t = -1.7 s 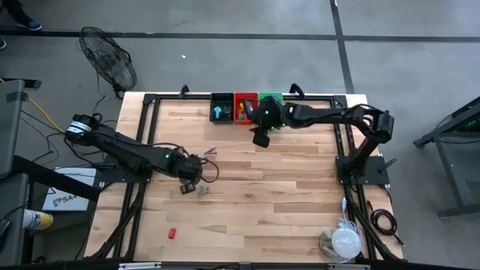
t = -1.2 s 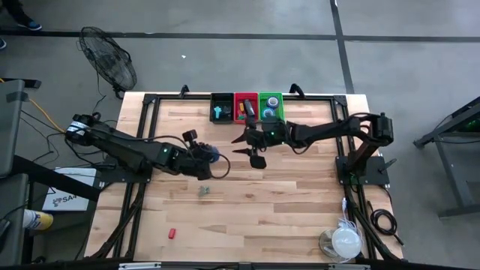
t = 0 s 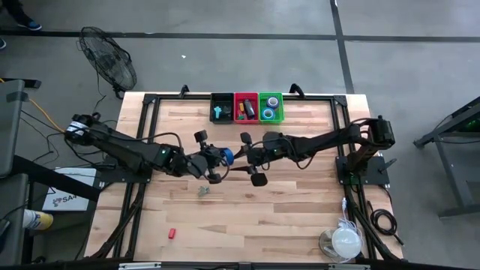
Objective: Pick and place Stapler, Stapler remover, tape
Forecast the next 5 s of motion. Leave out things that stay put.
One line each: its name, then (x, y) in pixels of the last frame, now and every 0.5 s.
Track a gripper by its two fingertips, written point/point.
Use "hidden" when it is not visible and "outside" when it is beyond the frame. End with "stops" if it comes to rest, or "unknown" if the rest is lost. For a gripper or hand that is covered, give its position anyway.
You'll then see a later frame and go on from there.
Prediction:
blue tape roll: (227, 157) (229, 159) (231, 161) (245, 134) (261, 115) (274, 105) (278, 107) (279, 109) (278, 110) stops
robot's left gripper: (226, 146)/(227, 148) (230, 148)/(231, 150) (231, 150)/(232, 154) (219, 140)/(222, 146) (197, 134)/(202, 144) (186, 132)/(193, 140) (187, 134)/(193, 142) stops
robot's right gripper: (230, 171)/(228, 163) (231, 176)/(228, 167) (230, 172)/(229, 170) (234, 153)/(235, 151) (261, 111)/(261, 110) (271, 113)/(272, 112) (273, 112)/(274, 111) (274, 113)/(275, 112) (273, 114)/(274, 113) (274, 113)/(276, 109) (274, 114)/(277, 109)

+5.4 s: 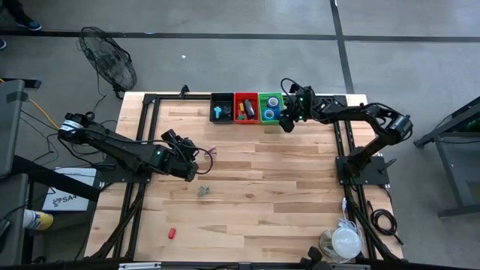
robot's left gripper: (188, 137)/(194, 146) (188, 138)/(194, 147) (189, 138)/(194, 147) (190, 138)/(196, 146) (198, 134)/(203, 143) (201, 138)/(204, 148) (202, 141)/(205, 150) (200, 141)/(204, 154) (201, 146)/(203, 159) (209, 147)/(211, 160) (211, 151)/(213, 161)
robot's right gripper: (275, 117)/(278, 113) (277, 112)/(281, 107) (276, 110)/(280, 105) (265, 129)/(267, 123) (256, 148)/(256, 139) (256, 153)/(257, 145) stops

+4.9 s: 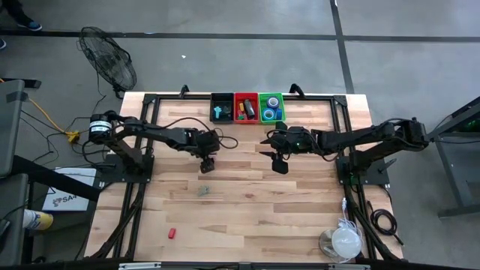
pink staple remover: (211, 152) hidden hidden hidden hidden hidden hidden hidden hidden (224, 103) (224, 103)
robot's left gripper: (210, 150)/(213, 161) (213, 153)/(213, 156) (217, 134)/(217, 137) (220, 109)/(222, 112) (219, 98)/(222, 101) (222, 97)/(225, 99) (220, 99)/(222, 102) (220, 98)/(225, 104) (218, 99)/(223, 105) (215, 102)/(220, 108) (211, 115)/(215, 122)

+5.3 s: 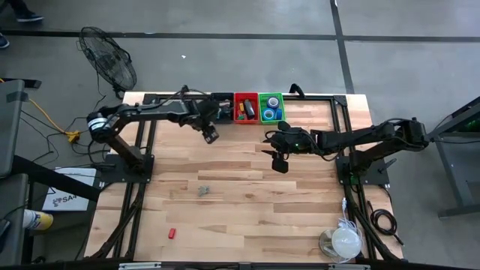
robot's left gripper: (207, 123)/(211, 130) (197, 140)/(202, 146) (189, 167)/(193, 175) (190, 183)/(192, 191) (197, 186)/(198, 194) (202, 190)/(204, 198) (203, 188)/(205, 194) (206, 182)/(207, 184) (216, 149)/(217, 150) (217, 115)/(219, 116) (218, 107)/(219, 109)

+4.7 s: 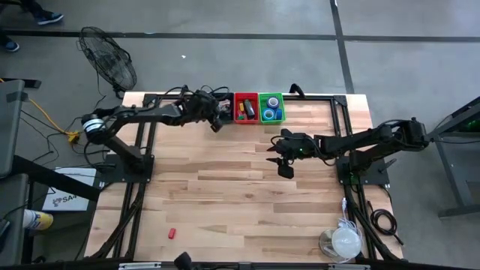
robot's left gripper: (218, 110)/(219, 112) (219, 108)/(221, 110) (216, 106)/(221, 112) (194, 130)/(199, 136) (180, 171)/(186, 177) (168, 207)/(176, 210) (166, 221)/(175, 222) (170, 232)/(179, 234) (169, 234)/(177, 235) (171, 236)/(174, 237) (180, 226)/(183, 228)

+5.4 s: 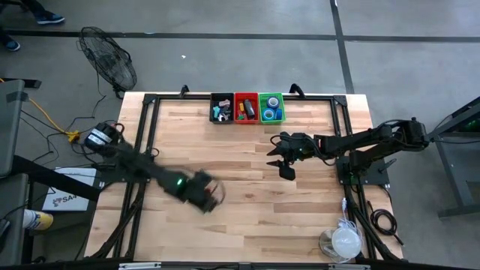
small red stapler: (208, 191) (220, 162) (233, 133) (243, 111) (245, 115) stops
robot's left gripper: (205, 191)/(208, 193) (231, 136)/(233, 138) (240, 112)/(242, 114) (241, 111)/(243, 113) (241, 110)/(244, 113) (238, 117)/(241, 122) (216, 140)/(218, 147) (192, 156)/(193, 163) (184, 168)/(182, 175) (189, 164)/(187, 172) (190, 152)/(190, 159)
robot's right gripper: (266, 164)/(266, 156) (266, 163)/(266, 155) (266, 160)/(267, 153) (265, 158)/(267, 151) (265, 158)/(267, 151) (265, 163)/(266, 156) (284, 159)/(283, 152) (293, 154)/(292, 146) (295, 157)/(294, 149) (296, 161)/(294, 153) (295, 161)/(293, 153)

